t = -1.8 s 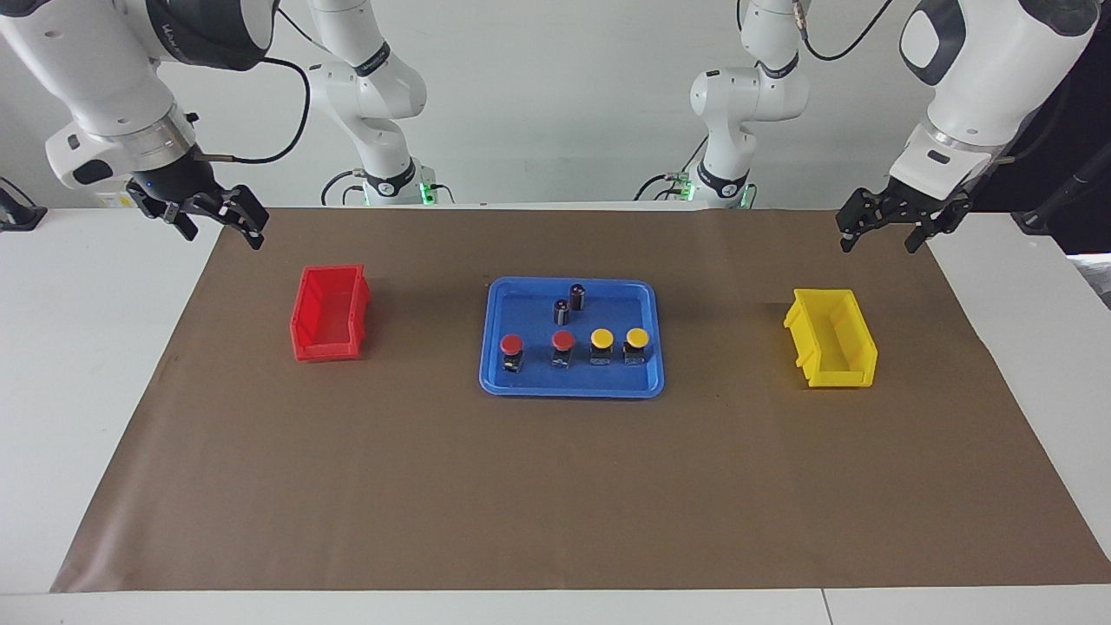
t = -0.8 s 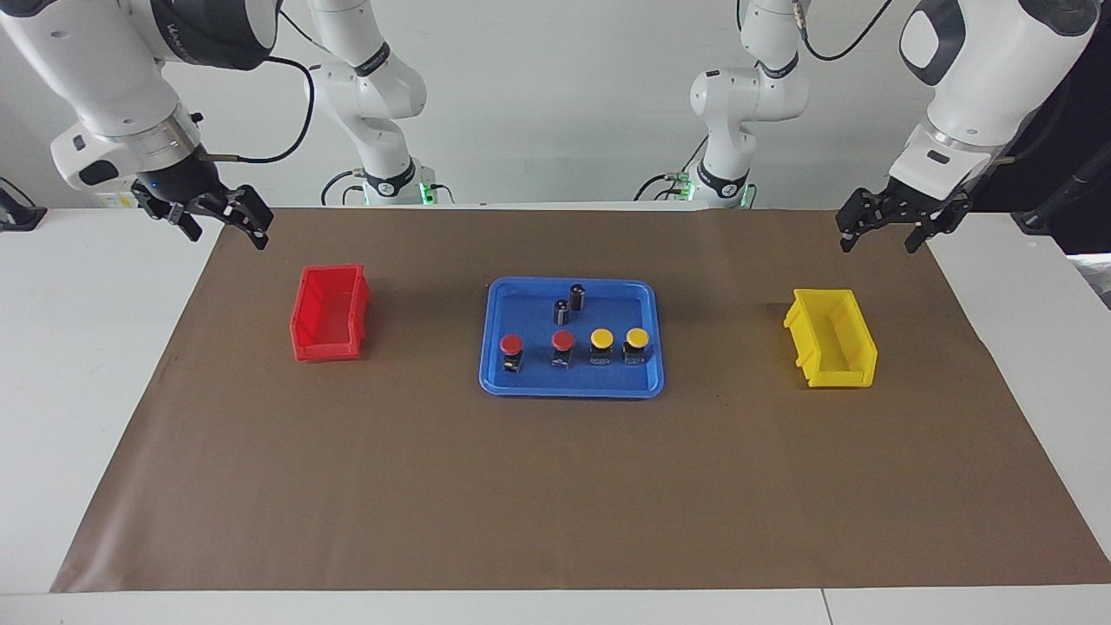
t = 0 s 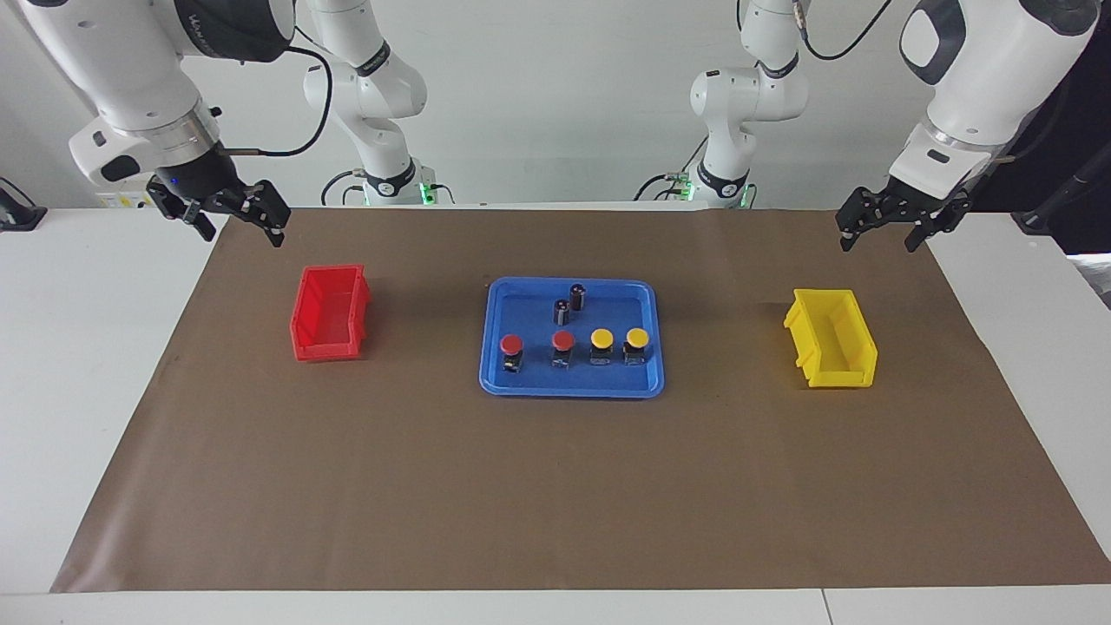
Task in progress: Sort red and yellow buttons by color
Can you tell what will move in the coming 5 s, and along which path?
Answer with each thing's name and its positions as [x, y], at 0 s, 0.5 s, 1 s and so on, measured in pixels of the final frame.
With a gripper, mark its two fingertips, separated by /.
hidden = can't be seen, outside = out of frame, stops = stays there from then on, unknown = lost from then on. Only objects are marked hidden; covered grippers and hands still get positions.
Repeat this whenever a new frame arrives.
red push button: [512, 352] [512, 352] [512, 352] [512, 352] [512, 352] [512, 352] [512, 352] [492, 336] [421, 308] [336, 289] [319, 287]
robot's left gripper: [849, 247]/[909, 247] [849, 247]/[909, 247] [849, 247]/[909, 247] [849, 247]/[909, 246] [846, 244]/[906, 244] [843, 244]/[902, 244] [838, 244]/[896, 244] [835, 246]/[891, 245] [821, 251]/[878, 249] [703, 285]/[756, 282] [633, 330]/[678, 327]
robot's right gripper: [210, 236]/[273, 242] [348, 284]/[411, 289] [455, 349]/[509, 350] [479, 350]/[526, 351] [485, 351]/[525, 351] [495, 349]/[530, 348] [501, 350]/[525, 350] [497, 347]/[519, 347] [412, 305]/[437, 303] [305, 276]/[328, 272] [306, 287]/[327, 282]

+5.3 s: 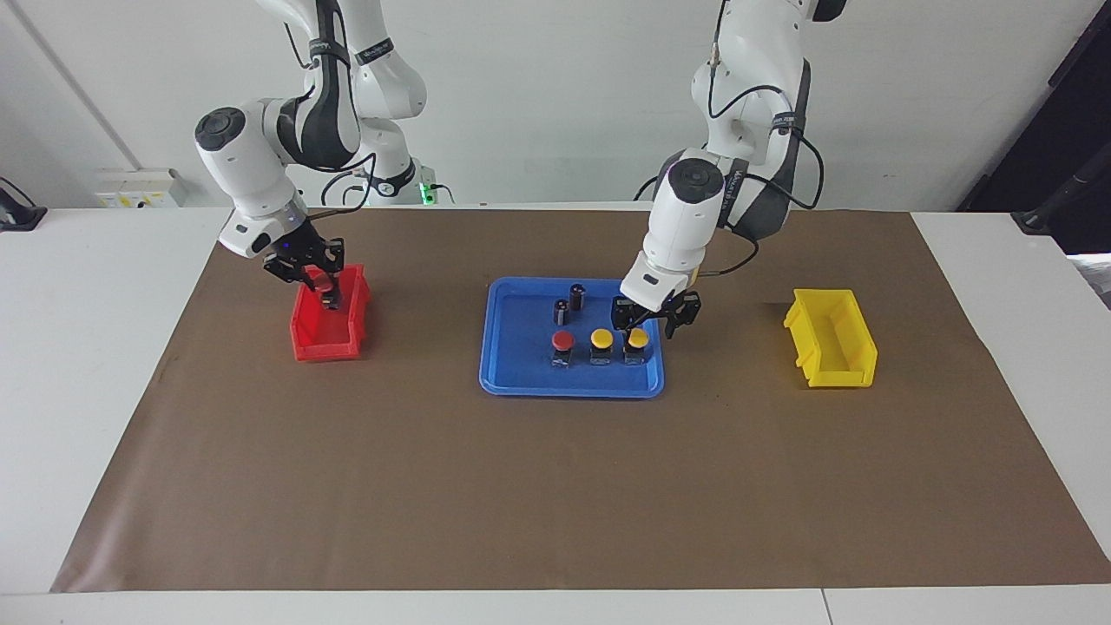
yellow push button: [635, 345] [635, 345] [635, 345] [635, 345] [635, 345] [636, 344] [642, 338] [746, 310] [828, 318] stops
robot's left gripper: [627, 340]/[666, 337] [623, 340]/[656, 337] [615, 338]/[646, 336] [620, 341]/[650, 338] [626, 345]/[654, 341] [630, 345]/[650, 343] [633, 335]/[654, 332] [751, 304]/[774, 302] [851, 312]/[872, 310] [837, 316]/[858, 313] [825, 318]/[844, 315]
robot's right gripper: [315, 290]/[335, 285] [319, 292]/[339, 287] [319, 293]/[343, 287] [292, 289]/[332, 279] [324, 275]/[376, 267] [351, 248]/[408, 245] [359, 248]/[415, 247] [359, 252]/[416, 252] [456, 293]/[509, 296] [479, 316]/[531, 320] [518, 335]/[567, 339]

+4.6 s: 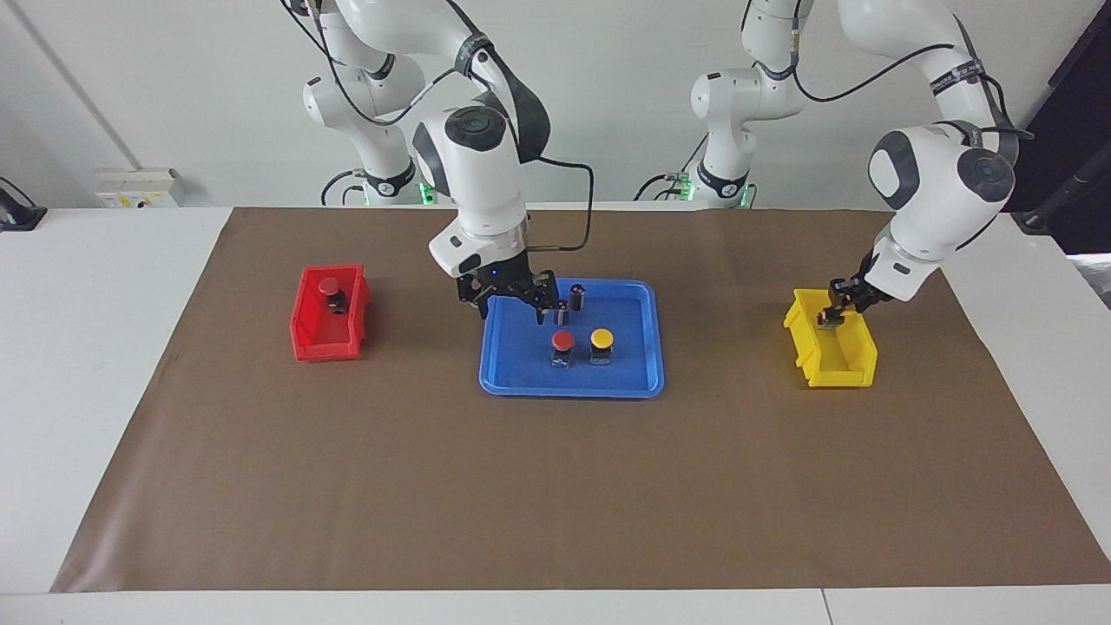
red push button: [562, 349] [562, 349] [562, 349] [562, 349] [562, 349] [562, 349] [529, 341] [415, 312] [329, 301] [315, 309] [321, 312]
yellow push button: [601, 345] [601, 345] [601, 345] [601, 345] [601, 345] [601, 345] [601, 345] [601, 345] [600, 346] [608, 345] [677, 345]
robot's left gripper: [838, 313]/[858, 310] [823, 320]/[842, 317] [821, 321]/[846, 318] [836, 306]/[880, 301] [820, 294]/[872, 291] [791, 295]/[843, 292] [744, 308]/[794, 301] [620, 327]/[669, 322] [571, 346]/[616, 341] [591, 354]/[610, 351] [648, 336]/[669, 331]
robot's right gripper: [487, 317]/[539, 321] [523, 339]/[571, 343] [528, 347]/[575, 351] [537, 348]/[581, 350] [542, 350]/[579, 350] [549, 350]/[573, 350] [535, 348]/[557, 348] [391, 304]/[416, 303] [296, 298]/[320, 295] [303, 313]/[326, 309] [310, 317]/[332, 313]

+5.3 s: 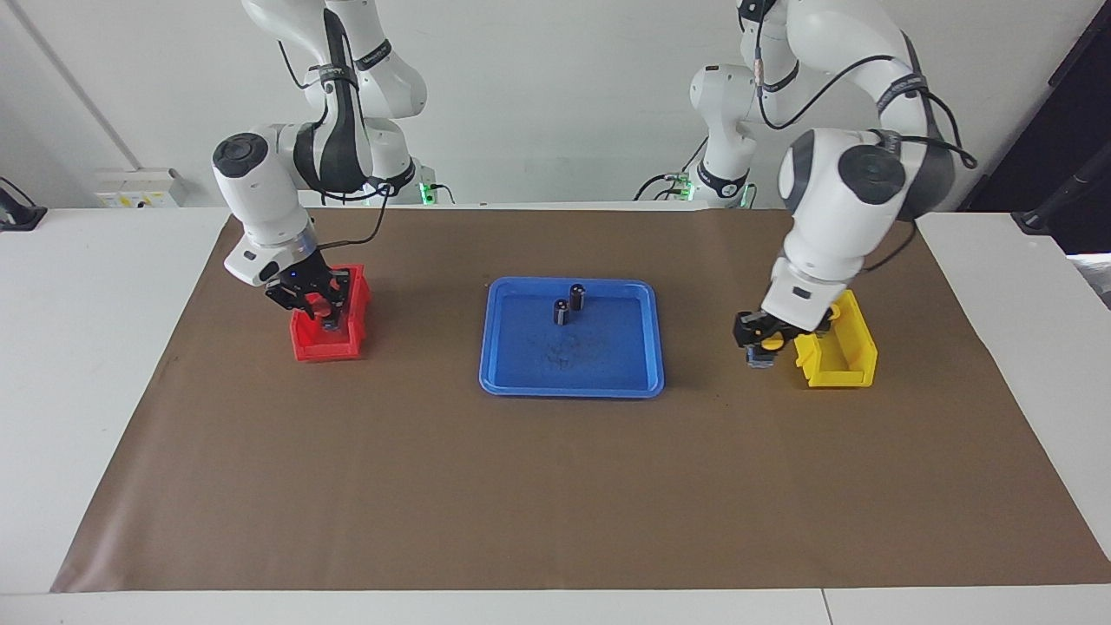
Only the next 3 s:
yellow push button: [766, 351] [792, 351] [818, 351] [844, 351] stops
robot's left gripper: [756, 352]/[777, 348] [851, 356]/[872, 354] [842, 352]/[862, 349] [837, 350]/[856, 348] [831, 358]/[850, 356] [839, 349]/[873, 345] [852, 312]/[903, 307]
robot's right gripper: [314, 317]/[336, 314] [319, 324]/[341, 320] [312, 325]/[340, 320] [293, 320]/[331, 313] [266, 277]/[324, 271] [223, 227]/[290, 226] [198, 235]/[261, 239]

